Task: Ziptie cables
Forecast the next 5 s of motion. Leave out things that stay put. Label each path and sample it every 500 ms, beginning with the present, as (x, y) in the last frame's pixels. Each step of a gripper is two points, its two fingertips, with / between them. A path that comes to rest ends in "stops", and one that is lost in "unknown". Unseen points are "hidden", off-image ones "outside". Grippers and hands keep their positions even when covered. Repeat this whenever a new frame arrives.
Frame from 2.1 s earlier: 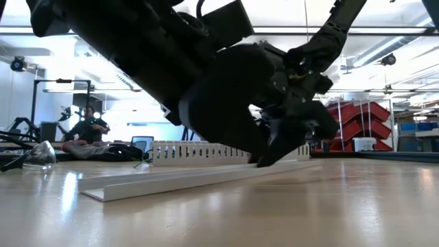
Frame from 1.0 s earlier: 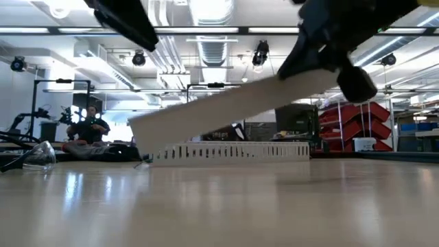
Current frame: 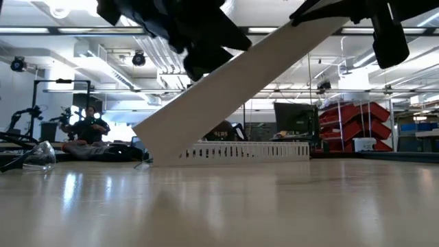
long white duct cover: (250, 77) (243, 82) (242, 82) (242, 72) (255, 91) (269, 110) (272, 100) (275, 91) (295, 96) (323, 120) (331, 167)
left gripper: (251, 47)/(234, 58) (279, 72)/(272, 90) (277, 100)/(278, 99) (238, 112)/(240, 107) (217, 108)/(216, 101) (204, 102)/(201, 93) (198, 95)/(196, 87) (191, 89)/(192, 81) (186, 110)/(189, 99) (182, 146)/(188, 132) (176, 148)/(182, 136)
right gripper: (293, 25)/(289, 18) (289, 23)/(285, 14) (289, 21)/(285, 13) outside outside outside outside (258, 103)/(269, 80) (284, 113)/(286, 98) (329, 134)/(315, 129) (345, 153)/(324, 145)

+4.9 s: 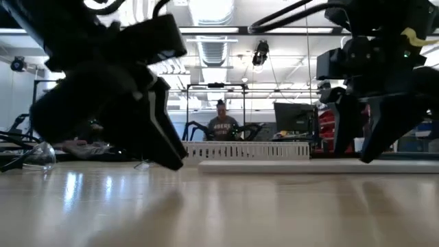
long white duct cover: (331, 167) (331, 169) (331, 169) (325, 168) (320, 168) (316, 168) stops
left gripper: (178, 169)/(187, 155) (167, 80)/(169, 75) (163, 68)/(165, 60) (168, 66)/(171, 58) (173, 65)/(177, 55) (197, 86)/(202, 80) (210, 84)/(214, 79) (214, 91)/(218, 87) (216, 101)/(221, 97) (224, 124)/(228, 121) (228, 146)/(231, 142)
right gripper: (365, 163)/(338, 155) (280, 127)/(277, 119) (262, 137)/(257, 132) (257, 153)/(250, 146) (252, 169)/(244, 160) (247, 172)/(240, 164) stops

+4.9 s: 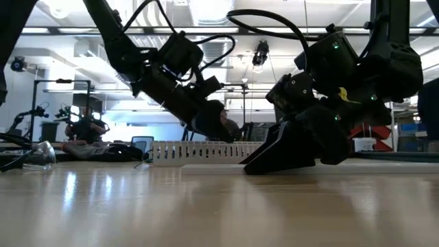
long white duct cover: (315, 168) (320, 168) (326, 168) (321, 147) (313, 120) (305, 107) (296, 125) (298, 121) (316, 100) (322, 98) (324, 110)
white slotted cable duct: (230, 153) (218, 153) (205, 154) (193, 154) (181, 155) (173, 155) stops
bundle of coloured cables: (225, 156) (209, 157) (194, 158) (179, 158) (165, 159) (156, 160) stops
left gripper: (230, 143)/(234, 139) (216, 154)/(220, 151) (202, 165)/(207, 162) (185, 162)/(191, 159) (168, 156)/(175, 153) (160, 143)/(169, 137) (169, 134)/(178, 130) (187, 129)/(194, 125) (215, 138)/(221, 131) (221, 165)/(218, 155) (221, 172)/(215, 162)
right gripper: (246, 172)/(239, 164) (253, 172)/(245, 164) (261, 172)/(251, 163) (257, 150)/(246, 141) (250, 122)/(238, 113) (247, 109)/(236, 100) (250, 131)/(235, 122) (253, 127)/(238, 117) (267, 106)/(253, 97) (275, 105)/(259, 97) (275, 118)/(260, 108)

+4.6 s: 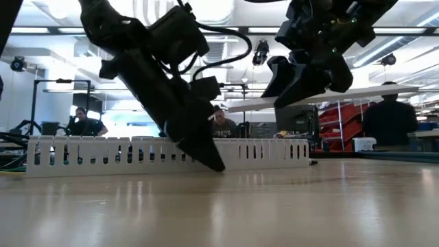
long white duct cover: (322, 98) (324, 113) (326, 129) (326, 138) (323, 137) (320, 136) (317, 136) (314, 139) stops
right gripper: (276, 106)/(260, 98) (275, 120)/(260, 111) (275, 134)/(259, 123) (274, 143)/(259, 131) (273, 142)/(258, 131) (272, 142)/(257, 131) (272, 141)/(257, 132) (269, 142)/(253, 135) (268, 143)/(252, 137) stops

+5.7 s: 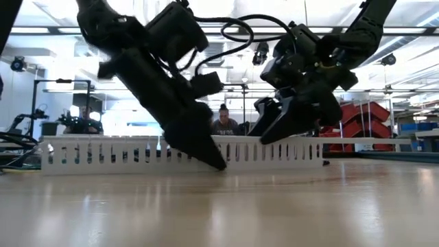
long white duct cover: (309, 139) (309, 139) (310, 139) (312, 140) (312, 140) (311, 140) (308, 136) (305, 131) (303, 127) (307, 134) (302, 139)
white slotted cable duct: (183, 154) (187, 154) (189, 154) (193, 154) (200, 154) (208, 154) (219, 150) (230, 145) (241, 140) (256, 149) (258, 154)
bundle of coloured cables: (165, 160) (169, 160) (170, 160) (172, 160) (180, 160) (188, 160) (200, 155) (212, 151) (224, 146) (238, 154) (239, 158)
left gripper: (224, 170)/(219, 163) (162, 171)/(165, 164) (153, 172)/(156, 165) (158, 173)/(161, 165) (166, 172)/(169, 165) (176, 172)/(178, 165) (187, 166)/(189, 159) (198, 161)/(200, 153) (209, 155)/(211, 147) (204, 148)/(212, 137) (185, 156)/(194, 145)
right gripper: (262, 143)/(247, 137) (260, 143)/(246, 137) (262, 143)/(247, 137) (265, 143)/(250, 137) (265, 144)/(251, 137) (264, 144)/(250, 137) (260, 139)/(247, 132) (255, 134)/(244, 127) (250, 128)/(240, 122) (253, 137)/(241, 131) (247, 142)/(236, 136)

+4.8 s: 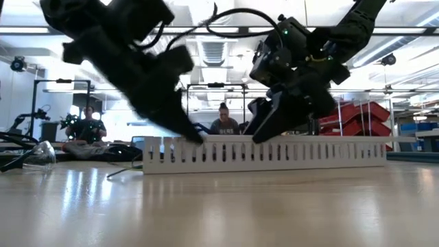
long white duct cover: (310, 139) (289, 139) (292, 139) (289, 139) stops
white slotted cable duct: (265, 154) (247, 154) (247, 154) (261, 154) (265, 153) (273, 153) (281, 153) (283, 153) stops
bundle of coloured cables: (246, 158) (229, 158) (230, 158) (244, 158) (247, 158) (256, 158) (265, 158) (266, 158) stops
left gripper: (201, 144)/(212, 132) (161, 174)/(167, 165) (162, 174)/(166, 166) (180, 173)/(182, 166) (187, 171)/(189, 164) (183, 172)/(185, 165) (177, 174)/(179, 166) (178, 174)/(180, 167) stops
right gripper: (254, 142)/(242, 136) (236, 143)/(226, 137) (239, 143)/(229, 137) (237, 142)/(226, 136) (234, 141)/(224, 135) (233, 142)/(223, 136) (233, 143)/(222, 137) (235, 143)/(224, 137) (231, 143)/(221, 136) stops

